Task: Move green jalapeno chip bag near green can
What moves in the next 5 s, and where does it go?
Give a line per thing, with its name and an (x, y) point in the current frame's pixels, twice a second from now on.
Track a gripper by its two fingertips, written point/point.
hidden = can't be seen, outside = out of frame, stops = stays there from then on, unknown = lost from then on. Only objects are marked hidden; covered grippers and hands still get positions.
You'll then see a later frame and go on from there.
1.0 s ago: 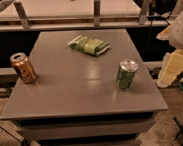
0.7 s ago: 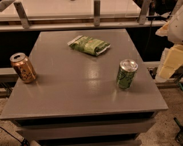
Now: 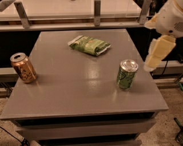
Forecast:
green jalapeno chip bag: (89, 45) (89, 45) (89, 45) (89, 45) (89, 45) (90, 44) (92, 42) (101, 42) (109, 45) (116, 50) (123, 54)
robot gripper: (147, 70)/(145, 25) (127, 56)/(126, 18) (110, 50)/(112, 17) (102, 54)/(107, 25) (97, 56)/(103, 33) (99, 51)/(102, 38) (101, 47)/(102, 44) (110, 43)/(111, 40) (121, 44)/(122, 41) (131, 49)/(131, 45) (141, 53)/(141, 48)

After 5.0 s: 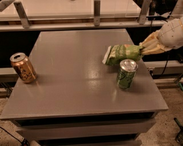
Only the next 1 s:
green jalapeno chip bag: (123, 54) (122, 58) (124, 63)
robot gripper: (141, 53)/(141, 48) (140, 57)/(137, 46) (144, 68)/(134, 36)

